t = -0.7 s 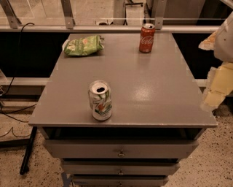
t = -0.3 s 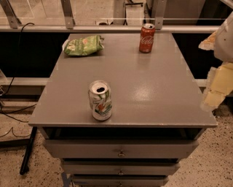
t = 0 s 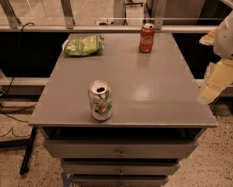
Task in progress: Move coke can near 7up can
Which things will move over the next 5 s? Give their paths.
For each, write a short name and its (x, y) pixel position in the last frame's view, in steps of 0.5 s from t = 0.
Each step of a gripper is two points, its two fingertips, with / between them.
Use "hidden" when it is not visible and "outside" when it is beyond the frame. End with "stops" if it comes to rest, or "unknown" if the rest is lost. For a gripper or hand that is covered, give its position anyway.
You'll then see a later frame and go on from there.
red coke can: (147, 38) (147, 38) (147, 38) (147, 38) (147, 38) (147, 38) (147, 38) (147, 38) (147, 38) (147, 35) (149, 30)
robot gripper with yellow fingers: (202, 101)/(200, 41) (189, 78)/(201, 28) (178, 65)/(192, 24) (167, 57)/(179, 25) (156, 49)/(166, 26) (150, 48)/(159, 27) (145, 47)/(152, 29) (142, 46)/(147, 29) (141, 43)/(145, 31) (141, 40)/(146, 31) (143, 36)/(149, 25)

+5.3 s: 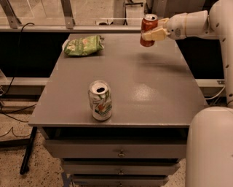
red coke can: (149, 31) (148, 36) (149, 43) (143, 59) (138, 71) (135, 80) (130, 86) (126, 89) (124, 91) stops
robot gripper with yellow fingers: (143, 37)/(149, 26) (143, 43)/(148, 31) (145, 51)/(149, 37) (139, 67)/(143, 51) (135, 80)/(138, 62) (132, 90)/(133, 71) (127, 96)/(129, 77) (123, 99)/(125, 80) (121, 101)/(123, 82) (123, 108)/(121, 77) (133, 105)/(130, 67)

